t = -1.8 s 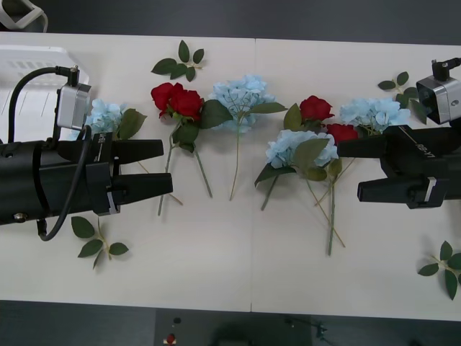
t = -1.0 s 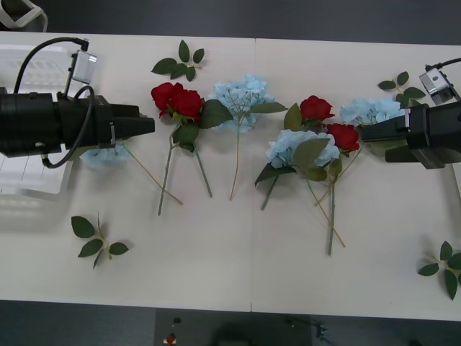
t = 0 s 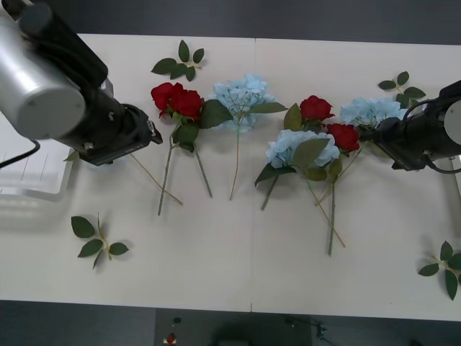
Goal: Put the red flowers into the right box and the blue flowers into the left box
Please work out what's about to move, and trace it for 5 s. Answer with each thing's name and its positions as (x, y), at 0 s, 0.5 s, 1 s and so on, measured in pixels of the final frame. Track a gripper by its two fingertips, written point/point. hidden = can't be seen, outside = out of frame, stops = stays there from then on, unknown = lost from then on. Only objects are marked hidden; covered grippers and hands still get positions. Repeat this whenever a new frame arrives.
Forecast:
blue hydrangea: (117, 143) (117, 143) (116, 142) (112, 141) (102, 126) (64, 71) (10, 80) (20, 123) (18, 111) stops
blue hydrangea: (367, 136) (367, 136) (368, 136) (368, 136) (372, 131) (385, 114) (365, 108) (303, 105) (277, 97) stops
blue hydrangea: (302, 170) (302, 170) (302, 170) (302, 170) (304, 168) (312, 164) (308, 181) stops
robot's left gripper: (156, 140)/(113, 158) (147, 155)/(108, 169) (128, 134)/(91, 148) (119, 135)/(86, 146) (129, 137)/(128, 137) (49, 71)/(49, 71) outside (68, 89)/(28, 89) (165, 147)/(148, 128) (216, 185)/(208, 156) (266, 178)/(258, 149)
robot's right gripper: (363, 139)/(392, 164) (366, 143)/(395, 167) (353, 140)/(380, 162) (365, 151)/(368, 153) (360, 142)/(361, 142) (386, 127)/(386, 127) (353, 121)/(354, 121) (280, 118)/(280, 117) (258, 115)/(258, 115) stops

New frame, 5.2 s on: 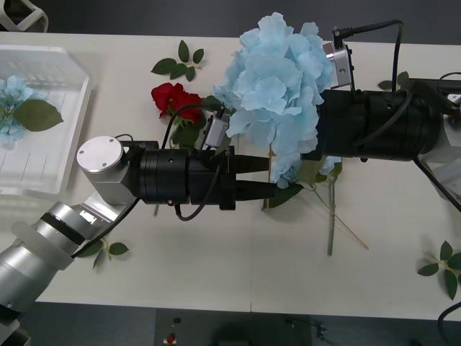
blue hydrangea: (278, 96) (278, 97) (166, 60) (55, 22) hidden (5, 97) stops
red rose: (335, 173) (335, 173) (335, 173) (335, 173) (335, 173) (335, 173) (335, 173) (330, 164) (370, 135) (443, 97) hidden
red rose: (179, 138) (179, 138) (179, 138) (179, 138) (179, 138) (179, 138) (179, 138) (179, 138) (179, 139) (177, 141) (167, 138)
robot's left gripper: (276, 188)/(270, 165) (277, 177)/(277, 177) (245, 151)/(245, 151) (57, 73)/(57, 73) outside outside (103, 108)/(65, 94) (179, 135)/(145, 121) (171, 134)/(145, 123) (174, 140)/(153, 132) (167, 140)/(167, 139)
robot's right gripper: (258, 115)/(258, 115) (258, 116)/(258, 114) (255, 133)/(260, 100) (288, 144)/(302, 131) (336, 157)/(371, 174) (328, 148)/(358, 167) (323, 145)/(353, 162) (337, 150)/(347, 156) (341, 145)/(342, 146) (452, 94)/(454, 93) outside

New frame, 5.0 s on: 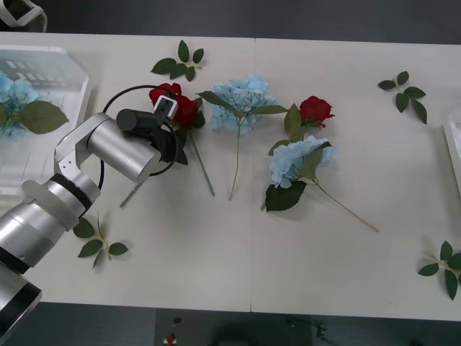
red rose: (167, 138) (137, 115) (150, 105) (232, 84) (278, 80) (282, 84) (282, 84) (282, 84) (282, 84) (284, 82) (290, 80)
robot's left gripper: (167, 140)/(167, 139) (143, 124)/(143, 124) (155, 123)/(155, 123) (250, 92)/(250, 92) (302, 92)/(301, 92) (300, 90)/(300, 90) (300, 90)/(300, 90) (300, 90)/(300, 90) (300, 90)/(300, 90) (287, 94)/(280, 94) (179, 136)/(175, 123)
robot's right gripper: outside outside (394, 161)/(423, 155) (350, 205)/(370, 181) (306, 182)/(324, 168) (360, 204)/(366, 174) (304, 216)/(311, 181) (283, 196)/(294, 167) (270, 183)/(274, 176) (272, 177)/(272, 177) (313, 157)/(313, 157)

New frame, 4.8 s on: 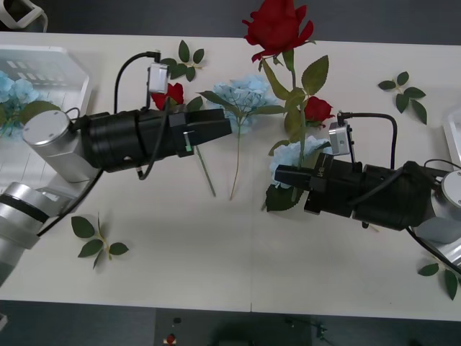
robot's left gripper: (226, 125)/(221, 114) (153, 111)/(141, 104) (186, 80)/(159, 90) (195, 102)/(163, 110) (194, 115)/(160, 121) (205, 124)/(173, 129) (183, 128)/(171, 130) (180, 129)/(173, 130) (197, 124)/(163, 128) (192, 125)/(160, 129) (182, 130)/(179, 130)
robot's right gripper: (276, 170)/(276, 170) (455, 162)/(456, 162) outside (453, 190)/outside (315, 179)/(335, 160) (302, 186)/(318, 162) (323, 193)/(338, 166) (317, 203)/(333, 175) (312, 193)/(318, 183) (315, 188)/(315, 188) (309, 197)/(321, 178)

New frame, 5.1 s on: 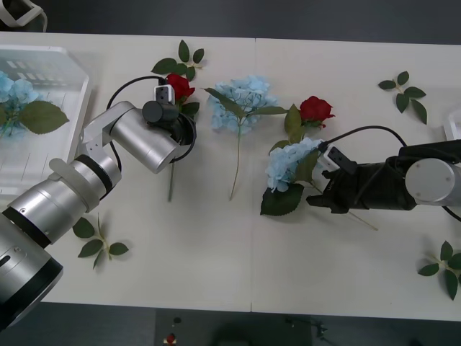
red rose: (178, 121) (175, 111) (183, 102) (202, 89) (225, 74) (237, 72) (268, 77) (300, 82) (308, 85) stops
robot's left gripper: (181, 130)/(180, 130) (174, 121)/(174, 121) (133, 110)/(133, 110) (212, 113)/(212, 113) (235, 84)/(235, 84) (240, 84)/(240, 84) (260, 105)/(260, 105) (303, 104)/(303, 103) (304, 105)/(304, 105) (305, 105)/(303, 105) (245, 96)/(239, 92)
robot's right gripper: (308, 199)/(322, 176) (302, 201)/(318, 176) (309, 189)/(310, 188) (304, 194)/(313, 180) (322, 179)/(343, 162) (346, 180)/(355, 160) (274, 173)/(284, 157) (260, 169)/(270, 156) (256, 161)/(262, 154) (259, 158)/(259, 158) (259, 158)/(259, 158)

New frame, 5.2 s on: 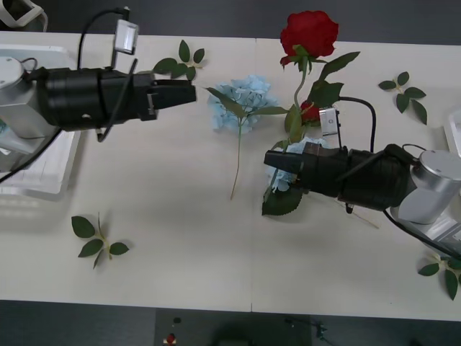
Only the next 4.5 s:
blue hydrangea: (243, 120) (243, 120) (243, 120) (244, 121) (245, 122) (246, 91) (100, 40) (32, 61) (40, 131) (40, 144)
blue hydrangea: (305, 178) (305, 178) (305, 178) (305, 178) (305, 178) (305, 178) (305, 178) (303, 179) (300, 182) (305, 160)
red rose: (310, 84) (367, 102) (424, 120) (459, 129) stops
robot's left gripper: (194, 92)/(191, 85) (175, 104)/(159, 89) (241, 133)/(219, 115) (264, 144)/(236, 130) (254, 149)/(242, 142) (243, 119)/(243, 119) (86, 70)/(86, 70) outside outside (36, 101)/outside
robot's right gripper: (265, 155)/(265, 155) outside outside outside (357, 187)/(372, 160) (313, 203)/(325, 171) (306, 207)/(318, 176) (308, 195)/(312, 187) (310, 191)/(310, 191) (308, 173)/(309, 173)

